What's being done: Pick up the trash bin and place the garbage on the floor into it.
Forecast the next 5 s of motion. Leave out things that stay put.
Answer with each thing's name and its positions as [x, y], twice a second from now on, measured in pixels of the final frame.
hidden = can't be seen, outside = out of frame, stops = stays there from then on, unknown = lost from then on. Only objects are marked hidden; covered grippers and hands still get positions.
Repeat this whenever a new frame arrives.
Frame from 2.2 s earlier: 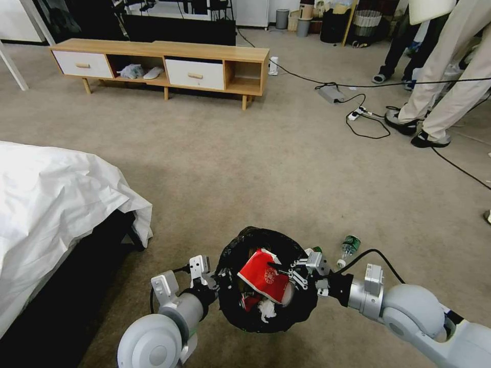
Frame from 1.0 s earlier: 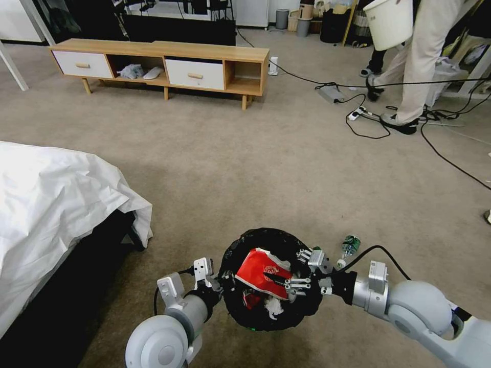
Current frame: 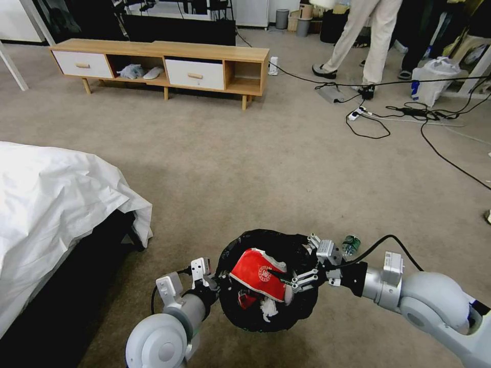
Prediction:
trash bin with black liner: [268, 281] [260, 280] [249, 277] [238, 271] [220, 265] [217, 273] [216, 274] [216, 274] [215, 274] stops
red paper bag: [259, 274] [252, 274] [243, 271] [232, 265] [214, 258] [211, 267] [211, 268] [211, 268] [210, 268] stops
light blue face mask: hidden hidden hidden hidden [268, 272] [268, 272] [269, 272] [272, 272] [274, 273] [279, 274] [281, 274]
robot's left gripper: [230, 270] [223, 270] [216, 269] [202, 263] [185, 258] [180, 266] [184, 268] [181, 267] [180, 267] [177, 266] [176, 266]
robot's right gripper: [285, 255] [290, 243] [299, 229] [316, 220] [317, 224] [314, 233] [314, 234] stops

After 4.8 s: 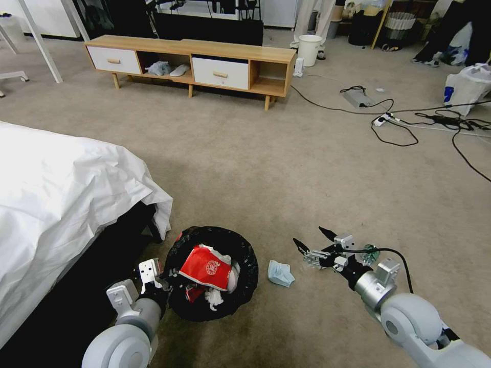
trash bin with black liner: [212, 273] [212, 272] [213, 270] [216, 268] [216, 264] [221, 259] [230, 255] [227, 242] [216, 224] [220, 224] [220, 226]
red paper bag: [206, 267] [206, 266] [208, 265] [211, 263] [211, 259] [215, 254] [224, 250] [221, 238] [210, 220] [215, 221] [215, 223]
light blue face mask: [281, 274] [281, 274] [281, 276] [282, 286] [283, 291] stops
robot's left gripper: [176, 266] [176, 265] [177, 263] [182, 261] [181, 258] [183, 250] [193, 247] [192, 235] [180, 217] [185, 216] [186, 217]
robot's right gripper: [312, 237] [312, 238] [312, 239] [312, 238] [312, 238] [311, 238] [312, 236] [311, 237] [310, 235] [318, 231] [321, 232]

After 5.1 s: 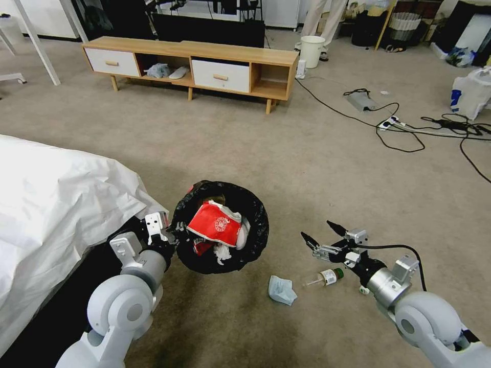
trash bin with black liner: [220, 227] [220, 230] [219, 234] [218, 237] [217, 238] [217, 239] [216, 240] [208, 242] [200, 245] [194, 246] [191, 245]
red paper bag: [215, 224] [214, 227] [214, 231] [213, 234] [213, 236] [213, 237] [211, 237] [203, 240] [196, 242] [190, 242] [187, 241]
light blue face mask: [282, 291] [275, 287] [268, 283] [256, 277] [243, 270] [243, 281] [242, 308] stops
robot's left gripper: [185, 217] [184, 224] [184, 229] [184, 229] [182, 230] [182, 231] [182, 232] [182, 233] [166, 239] [159, 239] [160, 242]
robot's right gripper: [321, 232] [319, 233] [316, 236] [320, 232] [320, 231] [320, 232] [318, 233] [319, 234] [307, 243] [287, 244] [271, 254]

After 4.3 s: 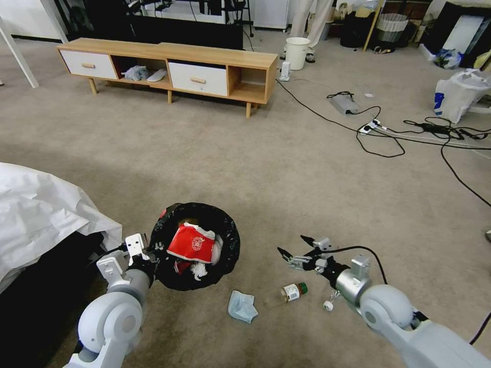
trash bin with black liner: [195, 246] [192, 245] [189, 244] [186, 242] [186, 241] [185, 242] [189, 243] stops
red paper bag: [191, 243] [188, 242] [186, 240] [183, 239] [183, 238] [182, 239] [186, 240] stops
robot's left gripper: [161, 240] [159, 242] [158, 240] [153, 237] [151, 236] [151, 237] [154, 238] [155, 239] stops
robot's right gripper: [295, 245] [277, 249] [262, 260] [244, 270] [242, 289] [250, 294] [246, 295] [246, 305] [241, 305] [253, 305] [261, 306]

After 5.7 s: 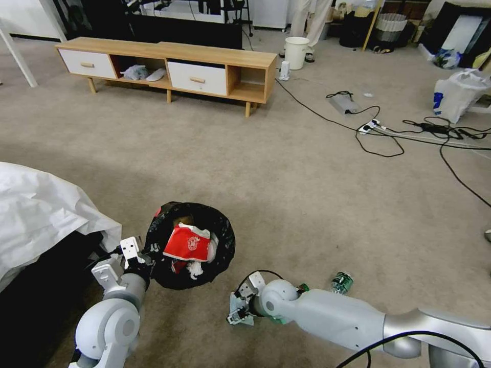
trash bin with black liner: [190, 245] [189, 245] [190, 246] [190, 246] [190, 247] [192, 247] [193, 249] [194, 252] [197, 257] [213, 268] [220, 264]
red paper bag: [187, 242] [187, 242] [187, 243] [187, 243] [187, 244] [189, 244] [190, 245] [191, 249] [194, 255] [209, 265] [216, 261]
light blue face mask: [242, 309] [233, 310] [233, 312] [232, 312] [230, 311] [234, 306] [242, 294] [261, 276] [295, 254] [282, 222] [257, 209]
robot's left gripper: [157, 240] [156, 240] [157, 240] [156, 241] [156, 241] [159, 241] [161, 243] [159, 244] [165, 249] [181, 258] [188, 254]
robot's right gripper: [241, 311] [224, 311] [235, 311] [231, 310] [230, 311] [235, 309] [240, 297] [261, 274] [300, 256] [287, 225] [263, 211]

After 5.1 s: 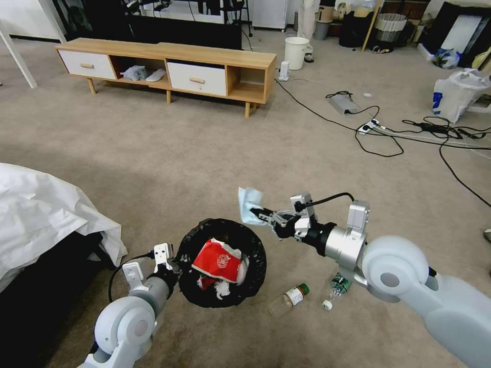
trash bin with black liner: [222, 263] [229, 255] [233, 253] [235, 253] [237, 253] [240, 257] [247, 263] [245, 263] [245, 264] stops
red paper bag: [217, 260] [226, 251] [229, 251] [230, 251] [232, 250] [235, 253] [241, 260] [239, 260] [239, 261] [241, 263] [243, 261]
light blue face mask: [252, 206] [232, 219] [222, 222] [230, 237] [237, 251] [235, 256] [232, 254] [239, 255] [242, 256] [240, 258] [237, 260]
robot's left gripper: [189, 253] [197, 245] [201, 244] [204, 245] [203, 243] [206, 247] [213, 253] [211, 252] [209, 252] [214, 254] [214, 254]
robot's right gripper: [259, 212] [240, 224] [232, 228] [235, 241] [246, 256] [243, 261] [238, 258] [244, 260] [251, 260] [248, 261] [246, 262]

